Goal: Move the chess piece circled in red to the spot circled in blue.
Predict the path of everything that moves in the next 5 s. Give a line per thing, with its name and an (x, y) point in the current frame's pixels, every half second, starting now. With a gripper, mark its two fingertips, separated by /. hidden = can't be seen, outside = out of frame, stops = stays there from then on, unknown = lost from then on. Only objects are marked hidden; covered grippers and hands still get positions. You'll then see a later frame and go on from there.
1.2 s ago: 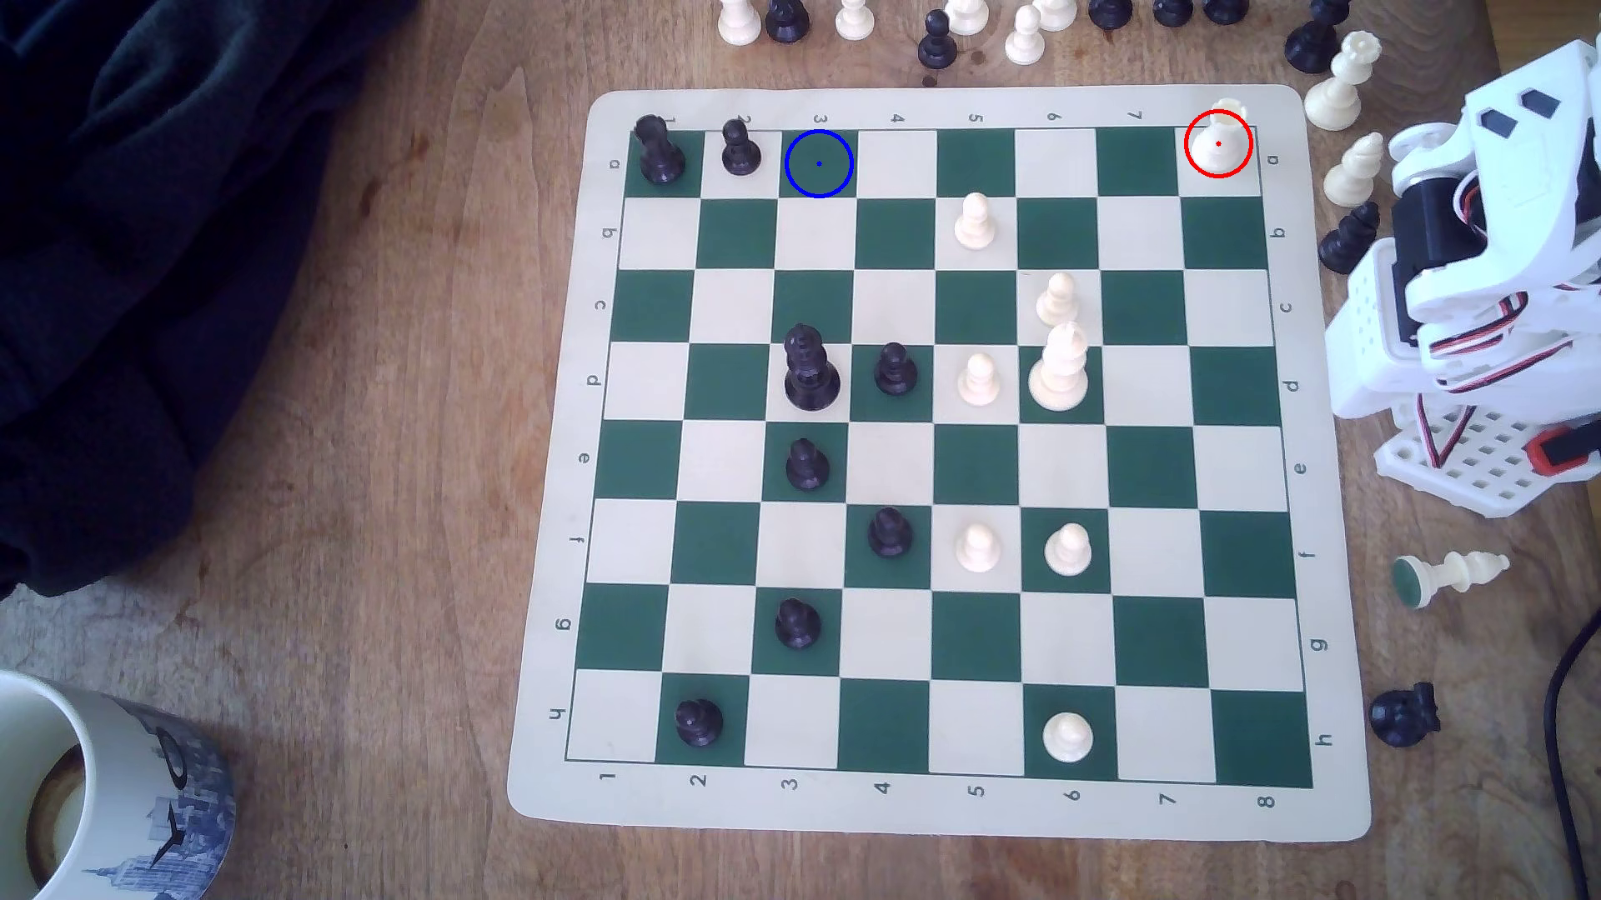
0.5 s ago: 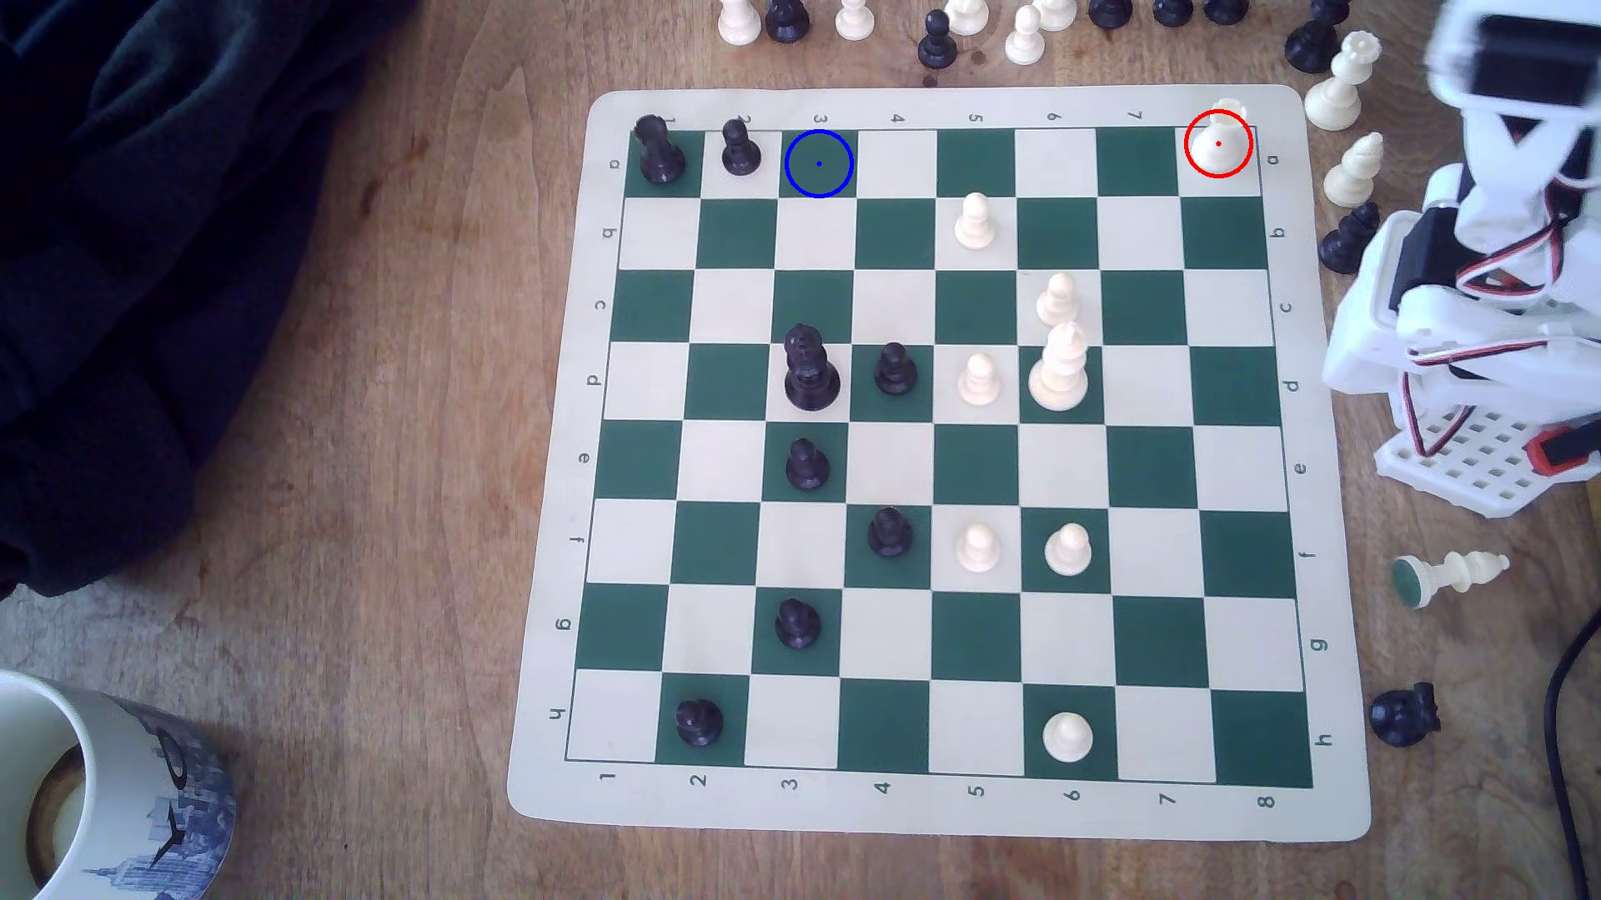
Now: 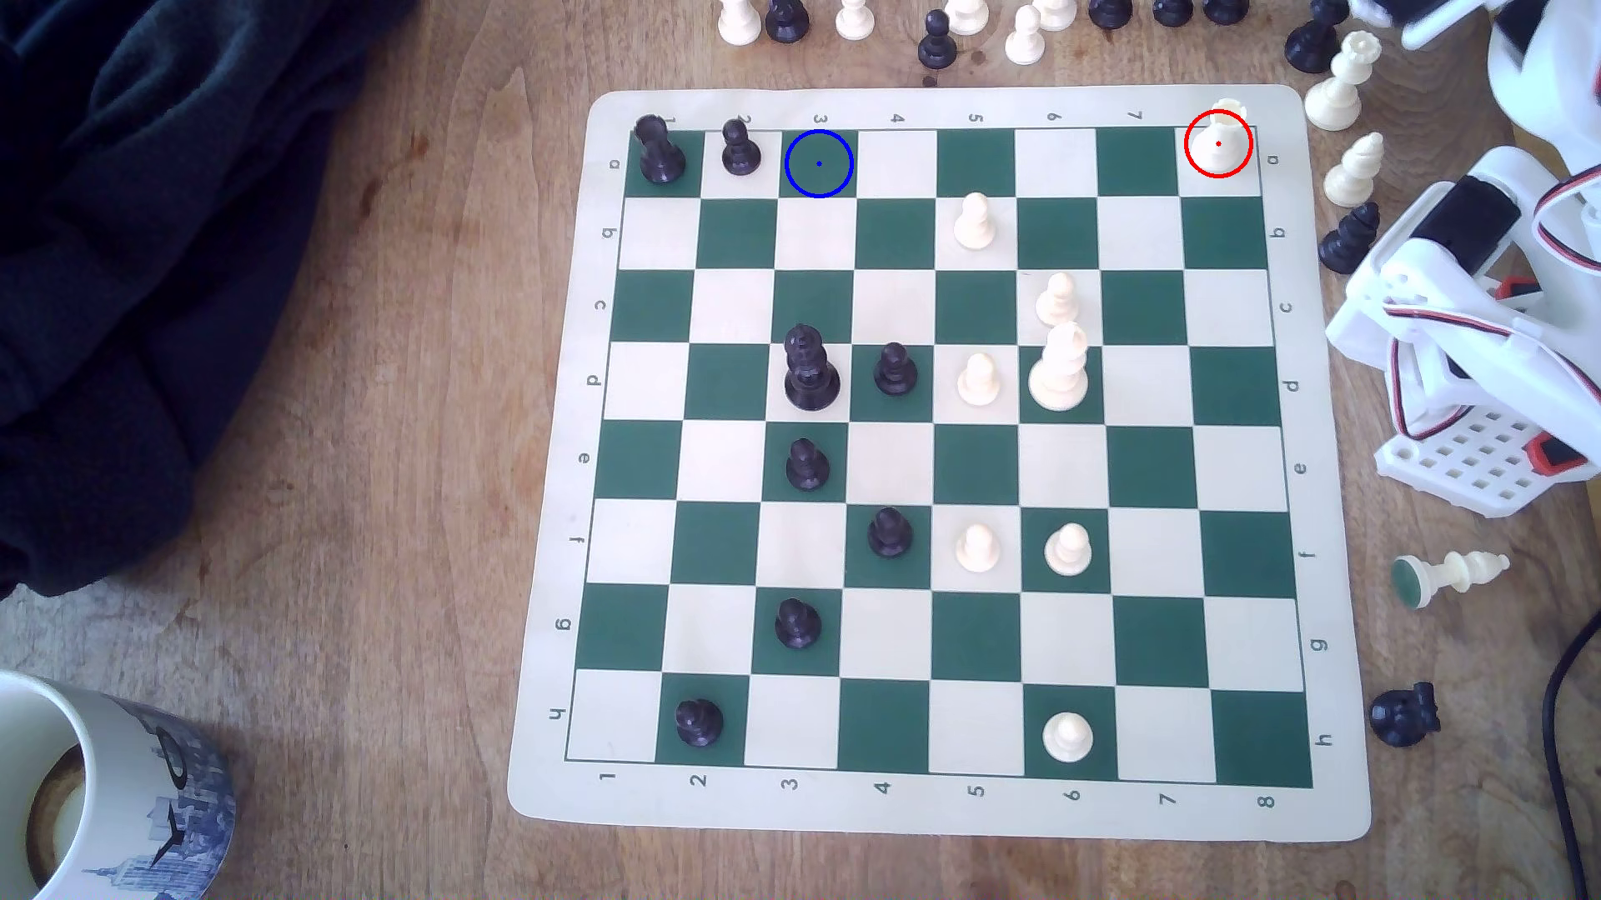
white rook: (1221, 135) (1221, 135) (1221, 135) (1221, 135) (1221, 135) (1221, 135) (1221, 135) (1221, 135) (1221, 132) (1190, 98) (1061, 57)
gripper: outside outside (1238, 44)/(1270, 30) (1230, 75)/(1263, 58) (1214, 94)/(1252, 73) (1202, 98)/(1239, 77) (1204, 113)/(1238, 93) (1197, 120)/(1227, 101) (1195, 116)/(1213, 105) (1214, 83)/(1231, 73) (1041, 38)/(1055, 24)

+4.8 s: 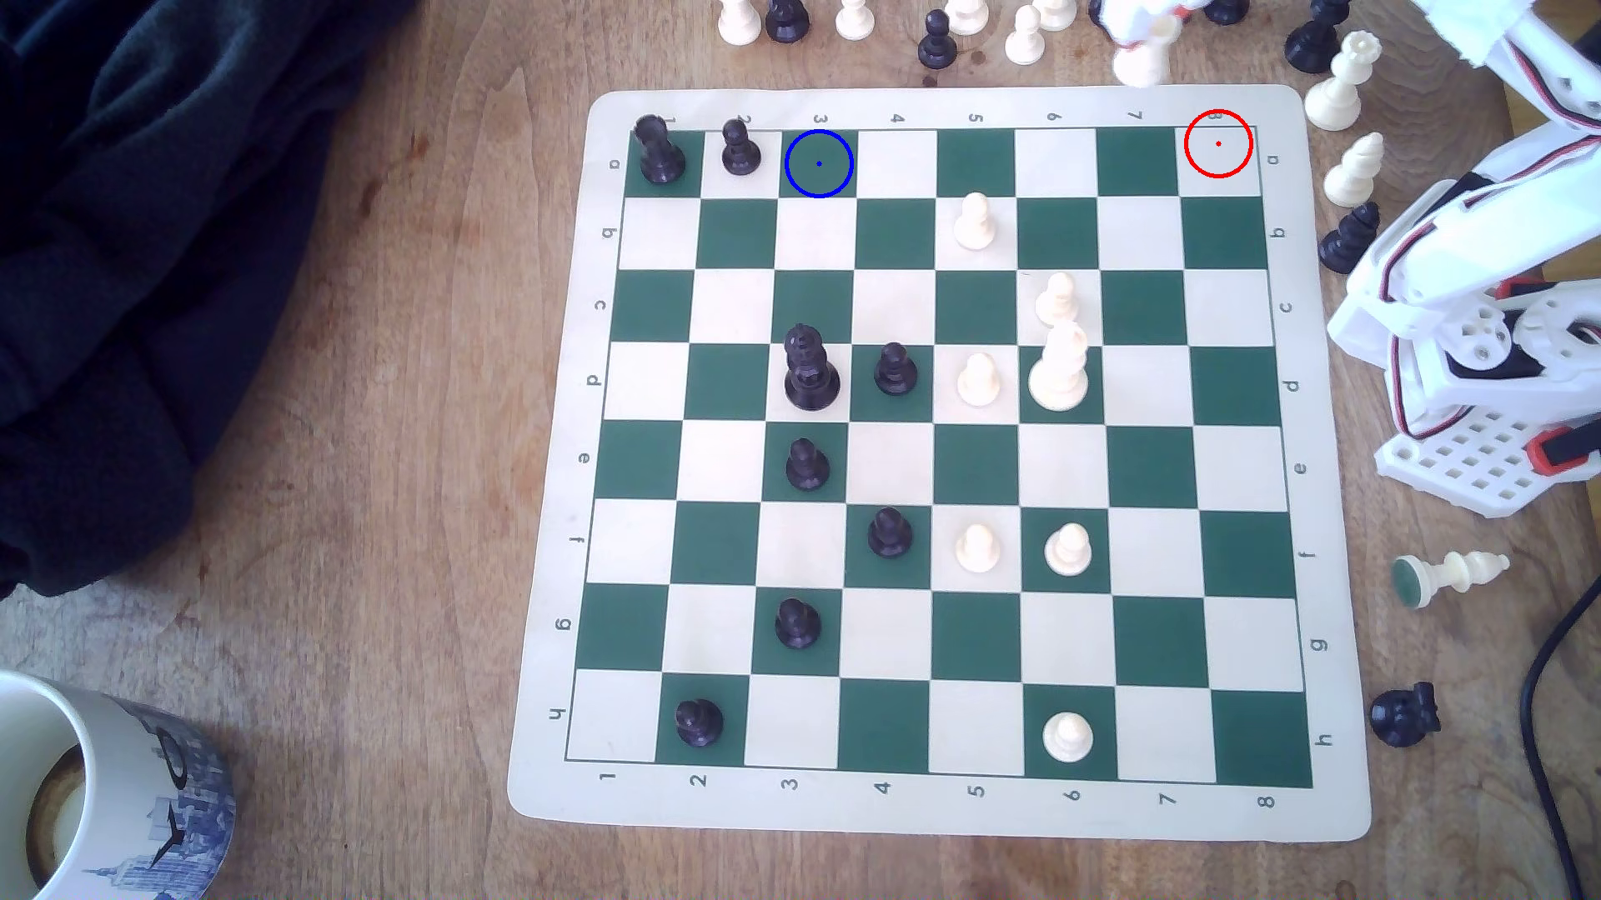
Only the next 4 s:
white rook: (1143, 50) (938, 67) (848, 100) (823, 125) (820, 139) stops
gripper: (1126, 36)/(1142, 24) (923, 66)/(936, 51) (835, 103)/(845, 88) (808, 129)/(818, 113) (798, 146)/(807, 130) (800, 154)/(809, 138) (799, 152)/(818, 118) (881, 123)/(903, 88) (952, 185)/(953, 182)

